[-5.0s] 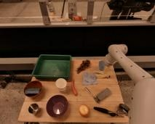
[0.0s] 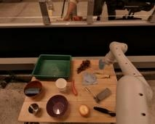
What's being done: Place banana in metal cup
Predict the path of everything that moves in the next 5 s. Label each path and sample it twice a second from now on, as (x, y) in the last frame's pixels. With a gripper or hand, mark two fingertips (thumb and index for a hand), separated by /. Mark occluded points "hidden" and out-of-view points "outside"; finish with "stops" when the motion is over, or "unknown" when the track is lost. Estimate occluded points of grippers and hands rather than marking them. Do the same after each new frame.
small blue cup: (102, 64) (103, 63) (103, 62) (104, 62) (104, 61) (105, 60) (105, 60) (106, 59) (106, 58) (107, 57) (106, 59)
human hand: (68, 20)/(63, 21) (68, 20)/(64, 20) (69, 20)/(64, 20) (69, 19)/(64, 20) (69, 19)/(65, 19) (70, 19)/(65, 19) (70, 19)/(65, 19) (70, 18)/(66, 19) (71, 18)/(66, 18) (71, 18)/(66, 18) (69, 19)/(64, 19)
robot's right gripper: (104, 70)/(102, 61) (104, 71)/(102, 60) (104, 69)/(103, 61) (104, 65)/(104, 62) (105, 63)/(105, 62) (106, 62)/(106, 60) (106, 62)/(106, 59) (107, 61)/(106, 59) (107, 60)/(107, 58) (108, 60)/(108, 58) (106, 61)/(106, 60)

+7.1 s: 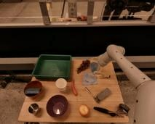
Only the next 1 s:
robot's right gripper: (98, 71)/(91, 58) (105, 70)/(100, 57) (106, 74)/(101, 61)

